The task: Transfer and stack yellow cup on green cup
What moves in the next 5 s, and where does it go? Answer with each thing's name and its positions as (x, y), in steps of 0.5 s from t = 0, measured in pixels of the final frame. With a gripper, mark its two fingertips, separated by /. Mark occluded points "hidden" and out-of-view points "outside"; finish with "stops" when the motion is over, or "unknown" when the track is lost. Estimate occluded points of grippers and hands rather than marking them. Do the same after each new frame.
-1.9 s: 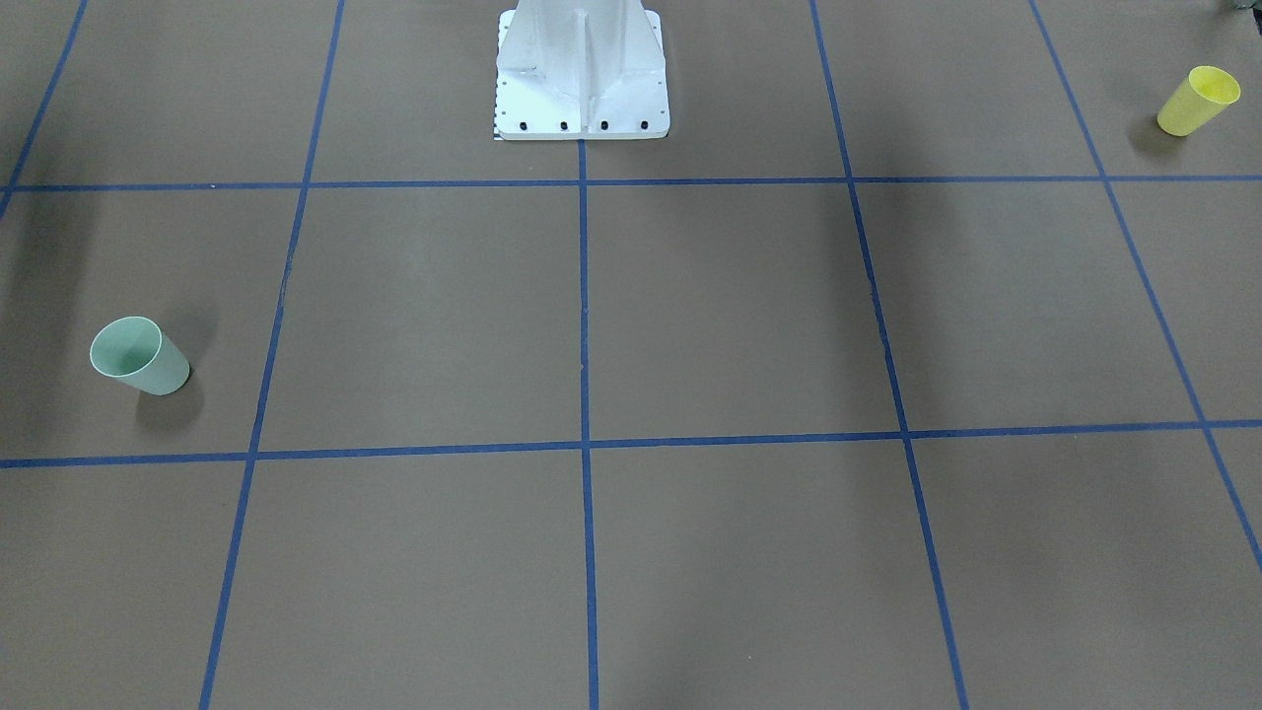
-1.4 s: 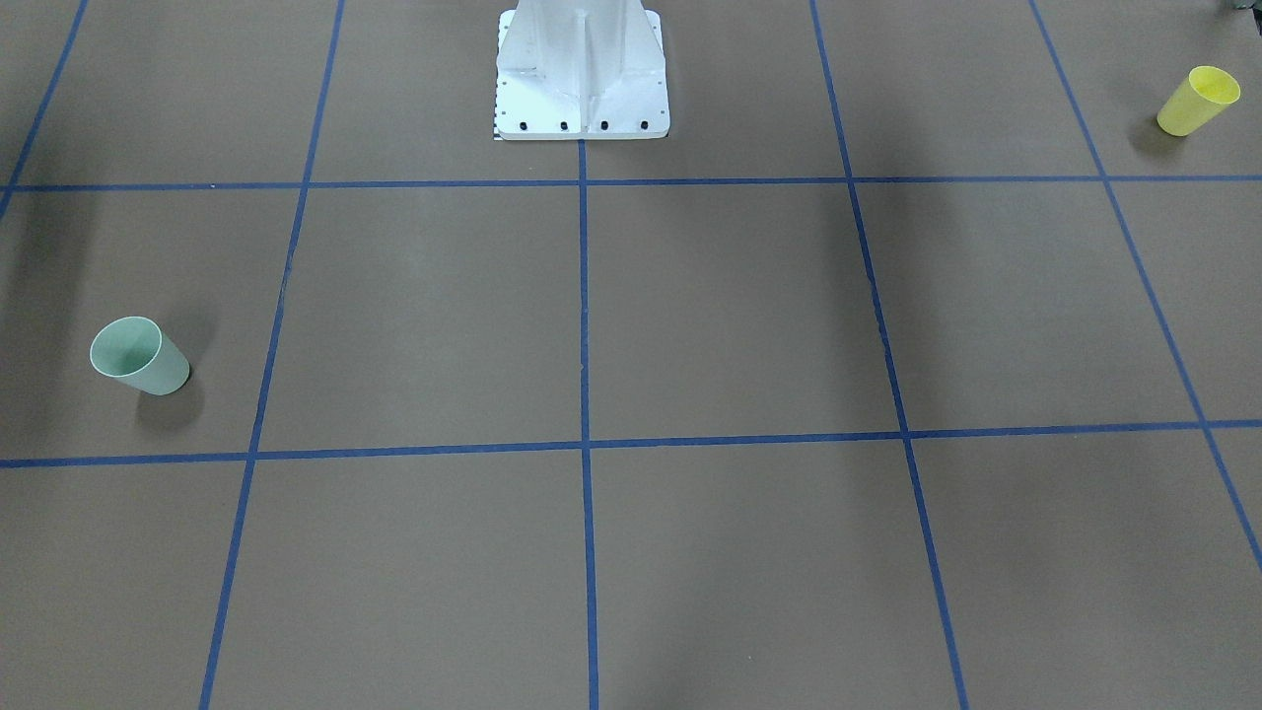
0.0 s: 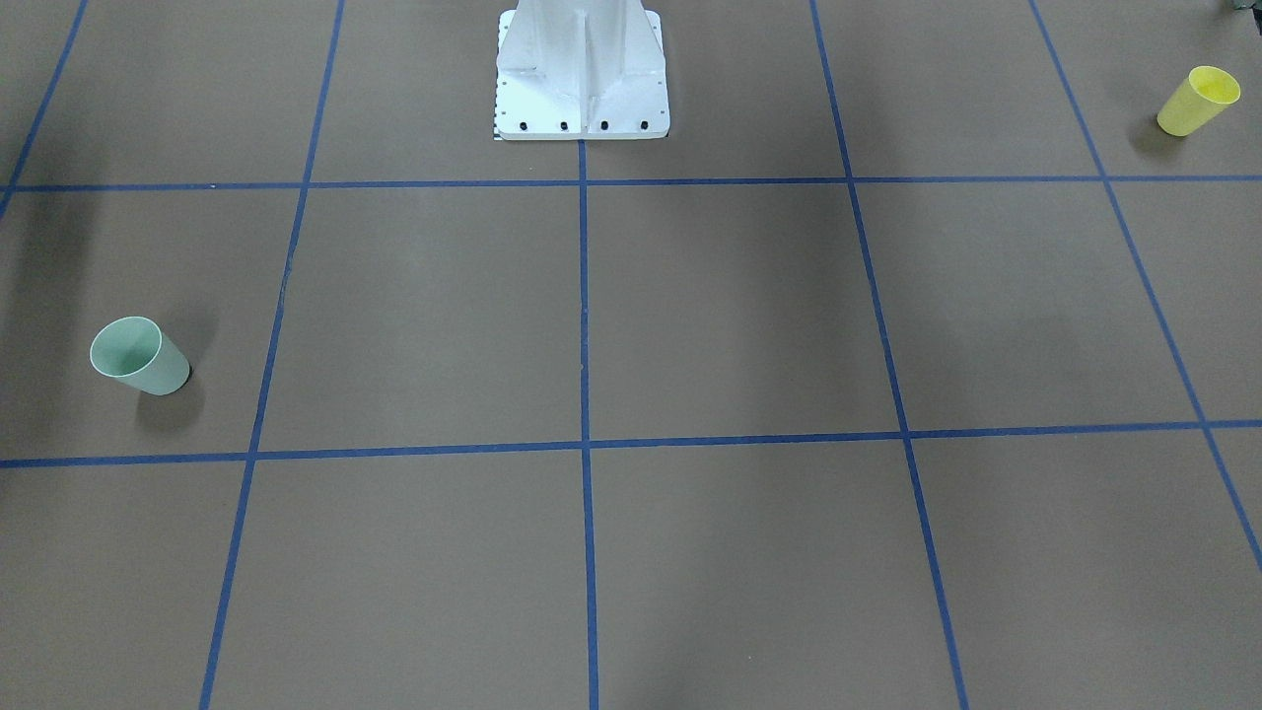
robot's left gripper: outside outside outside/(1240, 128) (1221, 47)/(1218, 111) (1215, 37)/(1231, 96) (1174, 83)/(1196, 135) (1167, 74)/(1193, 123) (1156, 79)/(1185, 125) (1169, 73)/(1200, 118) (1179, 70)/(1211, 115) (1182, 72)/(1214, 116)

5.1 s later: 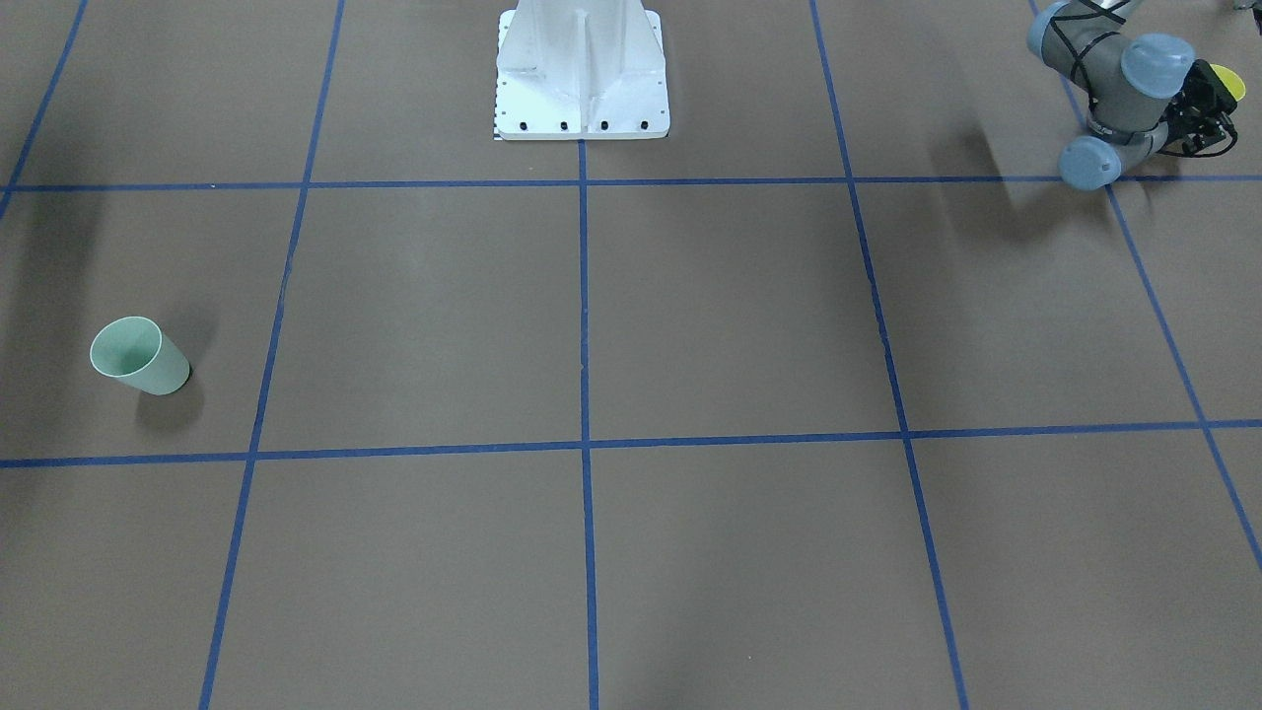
yellow cup: (1205, 101) (1206, 101) (1208, 101) (1211, 101) (1214, 109) (1222, 177) (1231, 245) (1228, 313) (1103, 376) (978, 439) (882, 448)
robot's left gripper: (1184, 71)/(1216, 116) (1190, 71)/(1222, 115) (1199, 70)/(1231, 114) (1197, 76)/(1226, 115) (1209, 77)/(1231, 111) outside outside outside (1188, 414)/(1154, 457) (1041, 476)/(984, 496) (860, 458)/(800, 461)

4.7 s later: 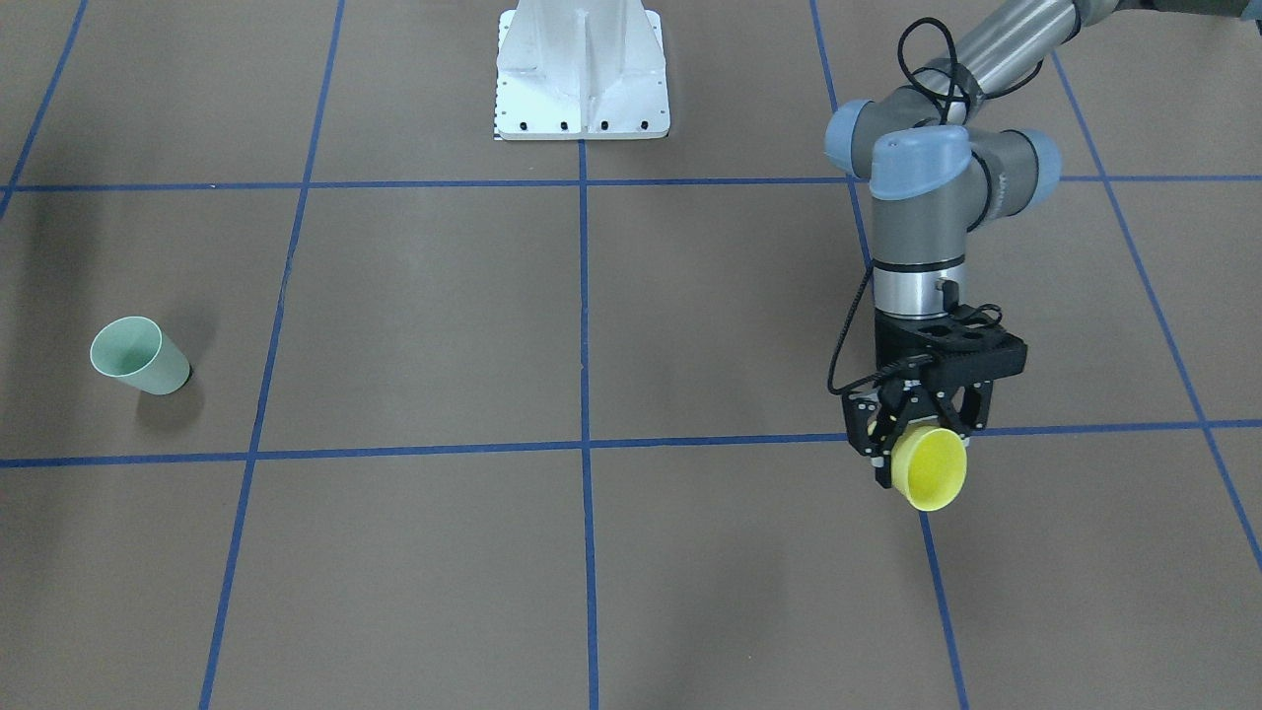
yellow cup: (927, 465) (850, 436) (780, 407) (792, 383) (795, 363) (787, 347) (765, 321) (728, 283) (690, 244) (670, 227) (658, 219)
robot's left gripper: (951, 475)/(892, 488) (834, 448)/(772, 444) (795, 429)/(735, 407) (794, 412)/(741, 380) (816, 391)/(765, 358) (804, 379)/(754, 343) (779, 355)/(731, 315) (727, 310)/(689, 263) (683, 278)/(652, 229) (649, 250)/(623, 199) (649, 254)/(623, 204)
robot's right gripper: outside outside outside outside (97, 352)/(9, 381) (306, 332)/(233, 362) (427, 292)/(361, 322) (469, 262)/(405, 297) (512, 239)/(449, 277) (531, 228)/(469, 266) (538, 223)/(476, 260)

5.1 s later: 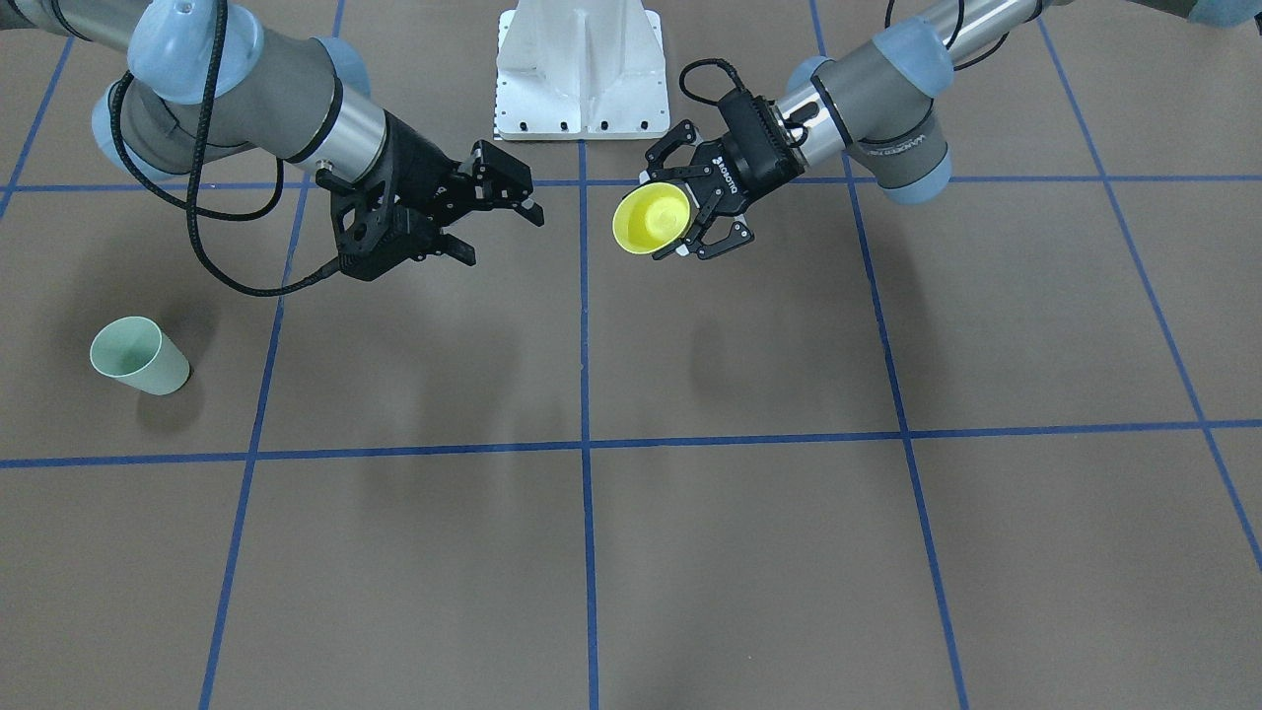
yellow cup: (655, 217) (647, 217) (639, 217) (632, 217) (627, 216) (622, 215) (621, 215) (621, 215) (603, 232) (581, 252) (559, 273)
robot's left gripper: (649, 255)/(623, 205) (644, 255)/(618, 204) (632, 255)/(606, 203) (626, 254)/(600, 202) (617, 255)/(591, 203) (614, 253)/(589, 201) (613, 253)/(587, 200) (614, 253)/(588, 201) (626, 261)/(591, 190) stops
robot's right gripper: (543, 220)/(481, 258) (578, 213)/(513, 248) (598, 231)/(532, 262) (620, 224)/(554, 255) (622, 223)/(556, 253) (621, 223)/(561, 250) (601, 234)/(589, 240) (598, 233)/(593, 236) (596, 234)/(593, 235) (580, 241)/(577, 242) (542, 280)/(539, 281)

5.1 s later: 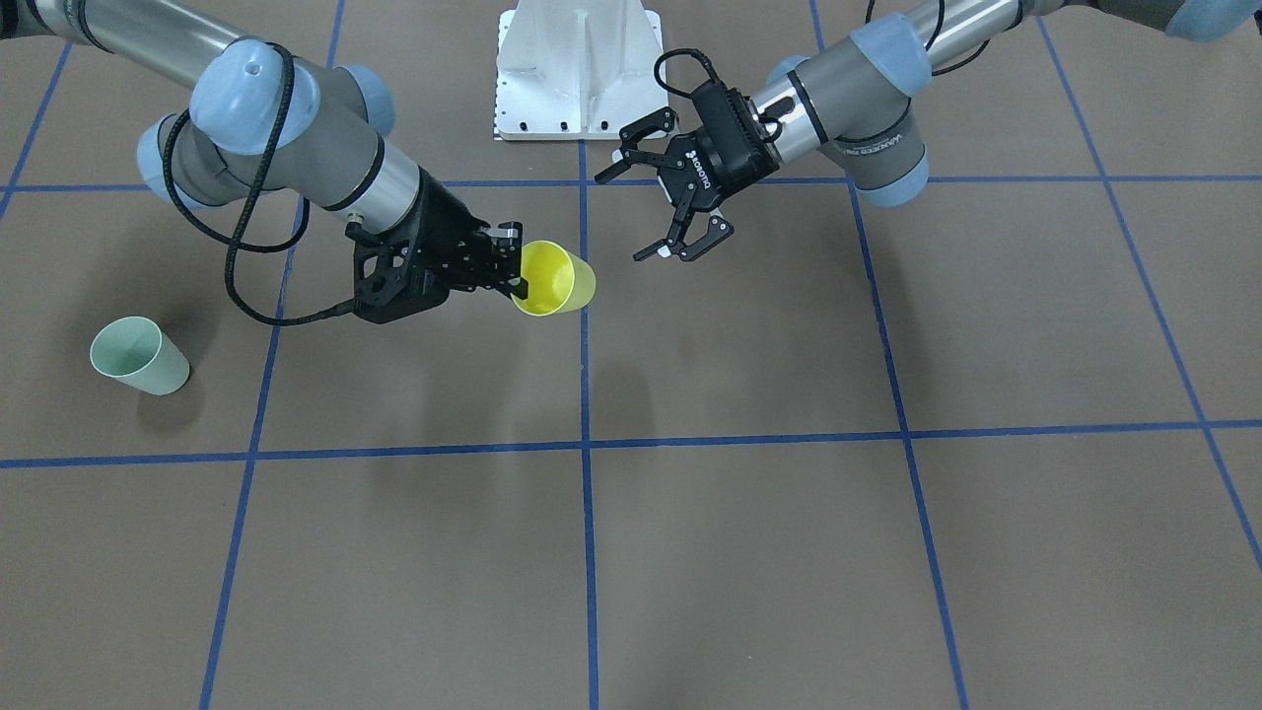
yellow cup: (554, 278) (451, 351) (338, 356) (224, 353) (110, 350) (82, 345) (88, 341) (100, 339) (110, 338) (117, 341) (123, 345)
robot's left gripper: (630, 256)/(595, 184) (635, 262)/(599, 190) (645, 280)/(605, 212) (697, 327)/(648, 268) (812, 368)/(750, 318) (890, 378)/(824, 331) (904, 378)/(838, 332) (911, 379)/(844, 334) (915, 378)/(848, 333) (915, 378)/(849, 333) (943, 380)/(876, 335)
robot's right gripper: (527, 293)/(524, 294) (425, 363)/(422, 363) (259, 389)/(255, 390) (151, 374)/(147, 375) (67, 366)/(63, 367) (46, 357)/(42, 358) (53, 353)/(49, 354) (75, 349)/(71, 349) (78, 350)/(74, 350) (75, 355)/(69, 356) (94, 346)/(18, 357)

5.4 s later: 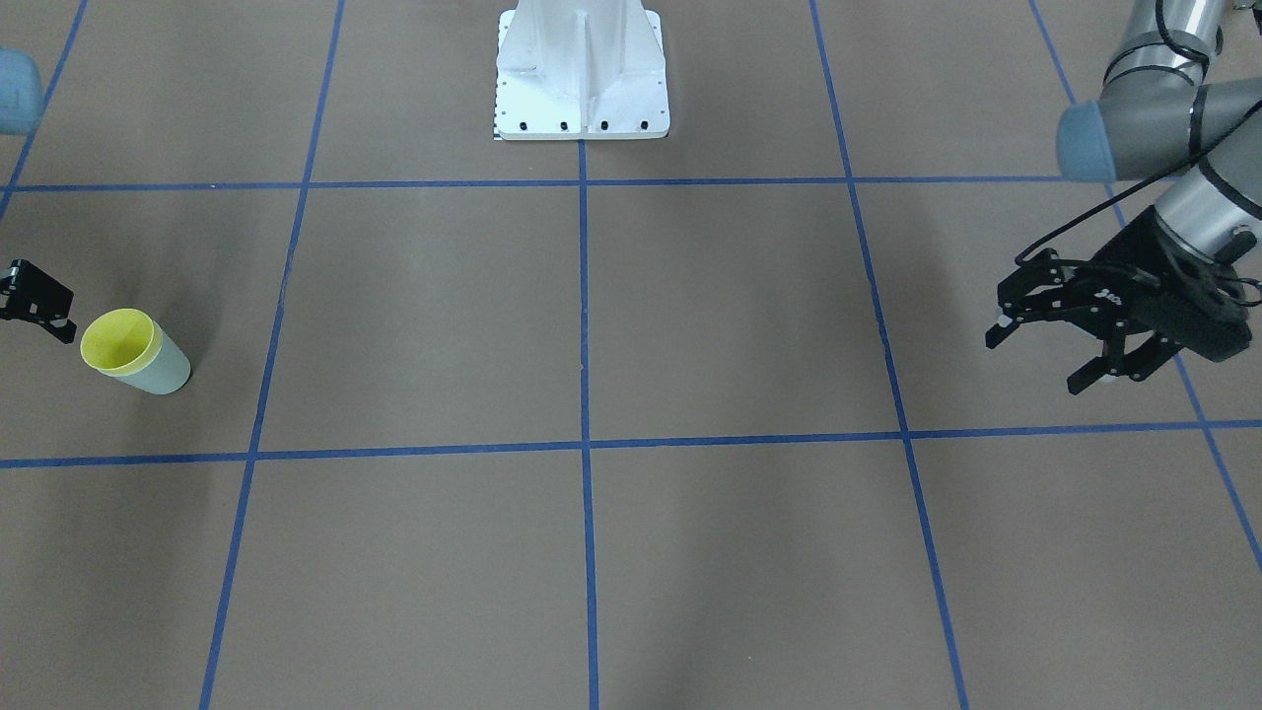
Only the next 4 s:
robot's left gripper: (1066, 389)/(991, 347) outside/(1202, 349) outside outside outside outside outside stops
robot's right gripper: (74, 339)/outside (22, 333)/outside outside outside outside outside outside stops

